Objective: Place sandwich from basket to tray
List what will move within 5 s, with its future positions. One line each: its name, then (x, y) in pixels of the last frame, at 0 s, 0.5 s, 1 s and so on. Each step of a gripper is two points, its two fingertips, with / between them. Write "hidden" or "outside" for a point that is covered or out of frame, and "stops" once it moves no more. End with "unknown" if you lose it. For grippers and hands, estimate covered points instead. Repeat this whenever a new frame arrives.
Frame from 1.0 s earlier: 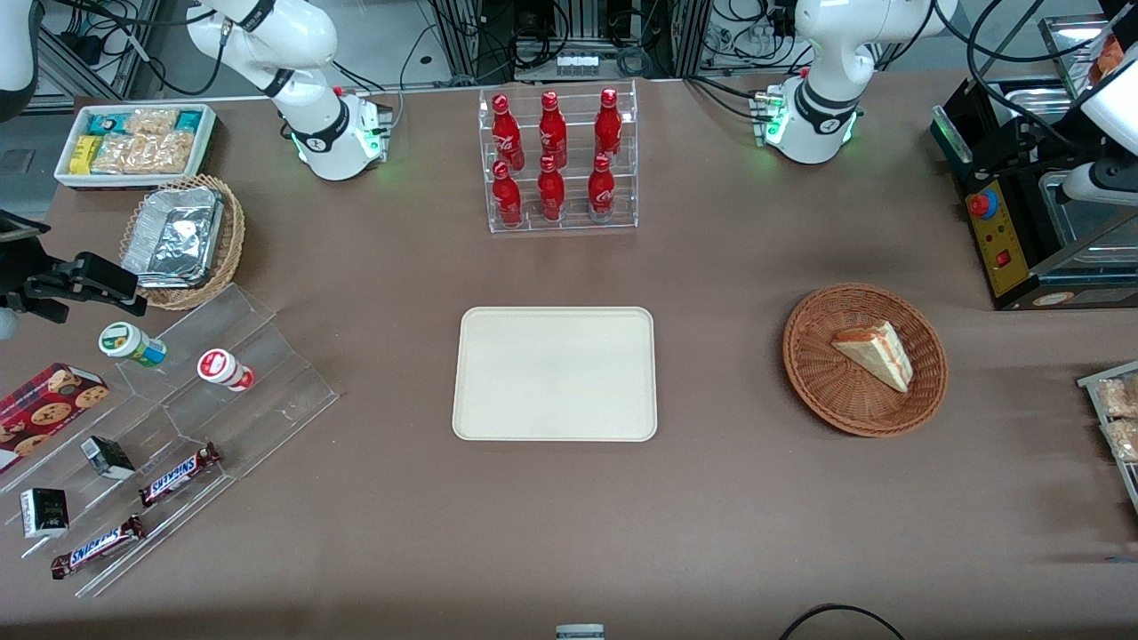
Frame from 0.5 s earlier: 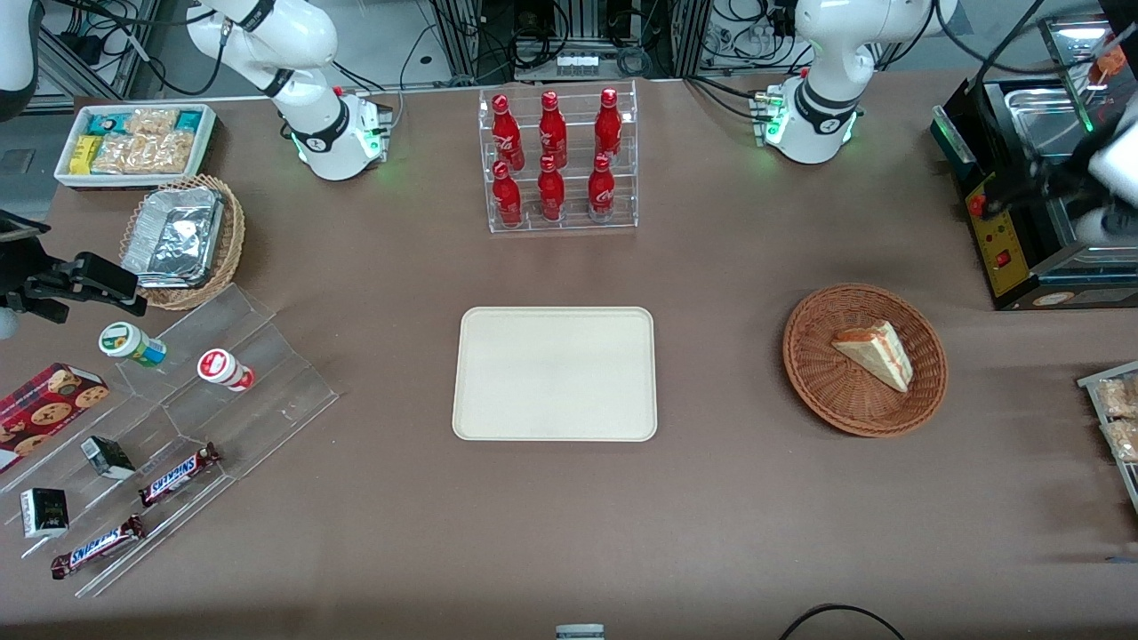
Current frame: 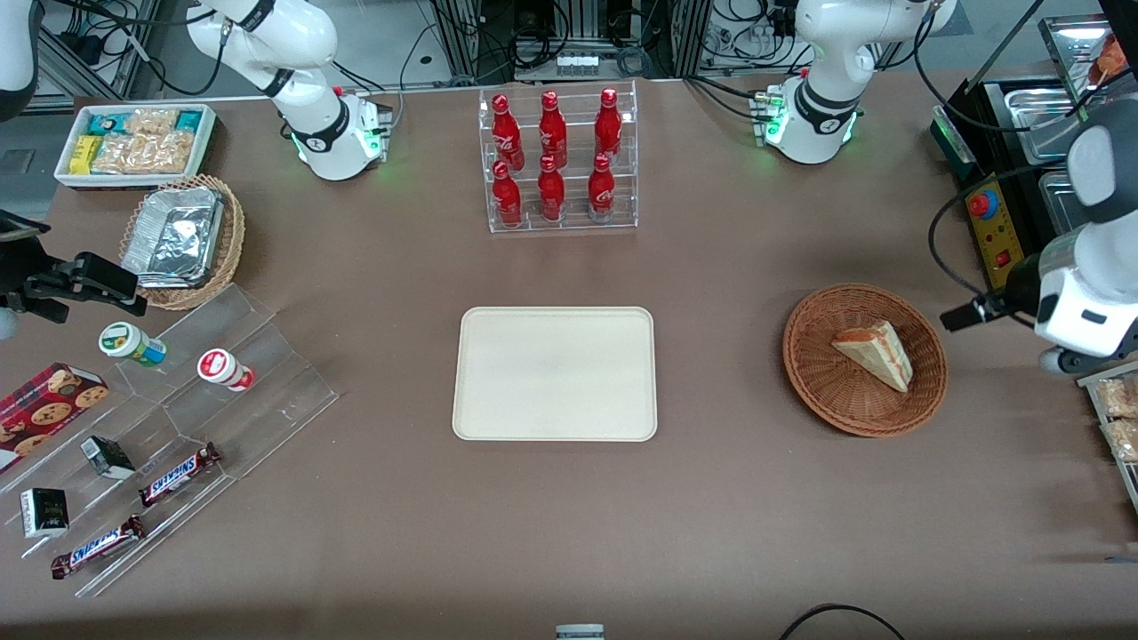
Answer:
triangular sandwich: (877, 354) (877, 354) (877, 354) (877, 354) (877, 350) (877, 345) (808, 312) (694, 320) (634, 344) (609, 361) (604, 365)
gripper: (947, 323)/(1004, 299) (925, 366)/(954, 325) (885, 361)/(907, 321) (877, 359)/(898, 320) (872, 358)/(885, 330) (877, 335)/(882, 327) (811, 278)/(819, 274) (689, 277)/(697, 276) (623, 313)/(630, 313) (608, 340)/(615, 339) (602, 349)/(609, 349)

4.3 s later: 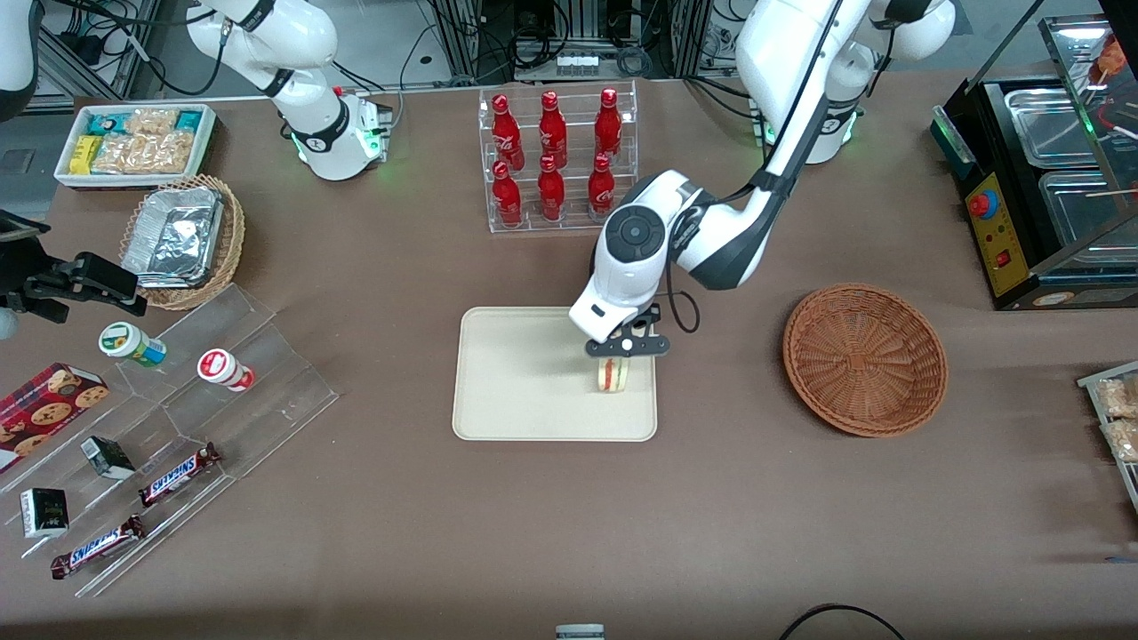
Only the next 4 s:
gripper: (614, 331)/(621, 330) (604, 347)/(611, 347) (598, 351)/(605, 350) (592, 352)/(613, 351) (594, 328)/(647, 325) (654, 256)/(719, 251) (773, 222)/(847, 219) (900, 201)/(977, 203) (962, 194)/(1038, 189)

